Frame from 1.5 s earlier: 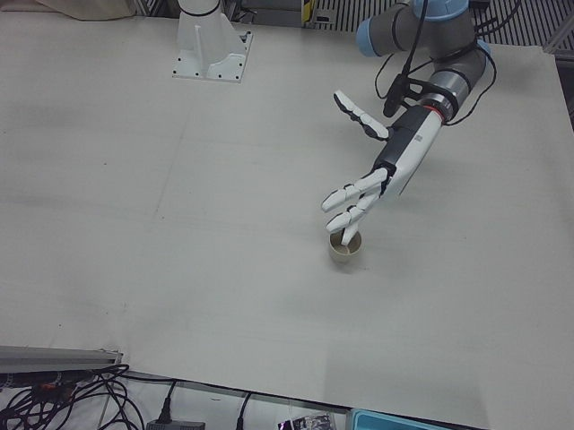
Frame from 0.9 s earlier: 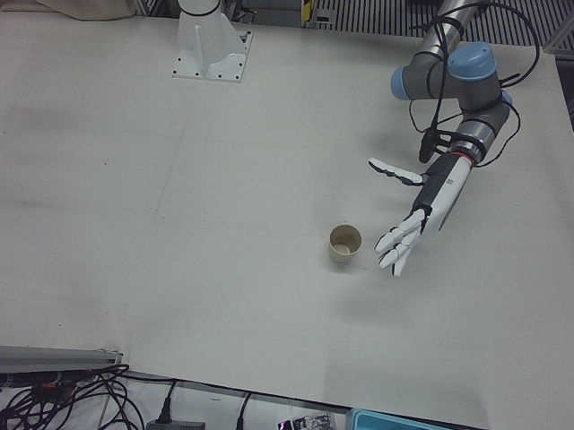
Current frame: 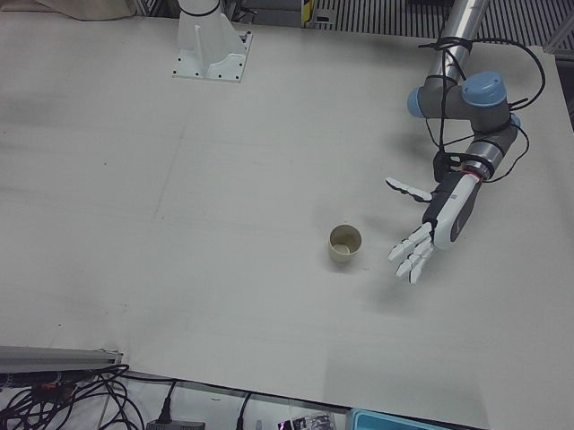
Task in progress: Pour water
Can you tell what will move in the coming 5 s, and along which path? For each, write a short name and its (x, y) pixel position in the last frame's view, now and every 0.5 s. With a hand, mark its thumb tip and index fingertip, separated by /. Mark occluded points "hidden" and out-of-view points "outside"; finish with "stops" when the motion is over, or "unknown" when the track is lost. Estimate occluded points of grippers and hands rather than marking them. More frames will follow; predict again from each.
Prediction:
beige cup: (344, 244) (344, 244) (344, 244) (345, 243) (345, 242) (345, 241) (345, 241) (341, 240) (317, 228) (294, 219) (276, 216)
five-fingered robot hand: (387, 180)/(390, 258) (368, 188)/(367, 265) (349, 197)/(344, 272) (339, 201)/(331, 270) (339, 203)/(330, 261) (338, 205)/(329, 251) (334, 215)/(328, 250) (325, 223)/(323, 249) (300, 211)/(296, 237) (278, 202)/(272, 228) (259, 199)/(253, 226)

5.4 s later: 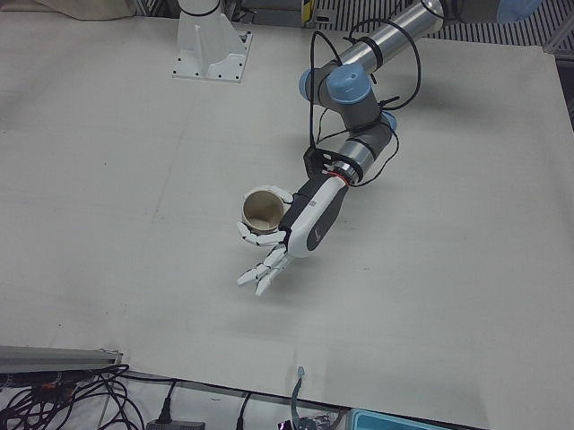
beige cup: (264, 213) (264, 213) (264, 213) (266, 214) (270, 216) (270, 215) (206, 184) (140, 153) (98, 135) (65, 122) (30, 109)
five-fingered robot hand: (246, 196)/(239, 224) (246, 196)/(239, 224) (246, 195)/(239, 223) (248, 197)/(241, 224) (251, 199)/(245, 226) (251, 198)/(245, 226) (192, 168)/(182, 193) (132, 137)/(117, 160) (92, 120)/(76, 142) (60, 108)/(43, 130) (27, 95)/(13, 117)

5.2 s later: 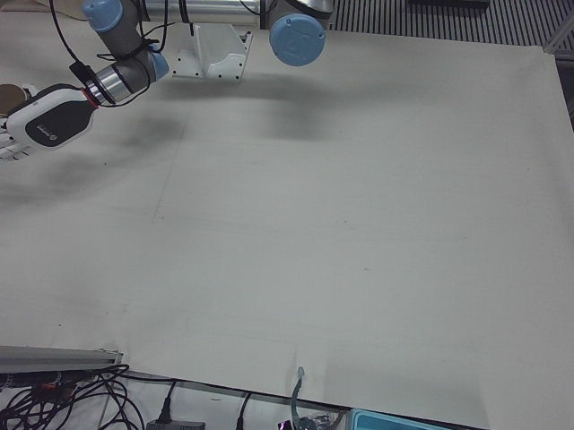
beige cup: (13, 102) (11, 107) (8, 107) (5, 108) (65, 136) (139, 170) (211, 204) (256, 225) (286, 237) (313, 249) (316, 253)
five-fingered robot hand: (11, 89)/(0, 111) (10, 93)/(0, 116) (6, 93)/(0, 117) (2, 93)/(0, 118) (60, 119)/(50, 144) (132, 152)/(114, 176) (201, 186)/(187, 211) (245, 205)/(234, 232) (275, 215)/(266, 245) (302, 223)/(295, 260) (308, 221)/(301, 284)

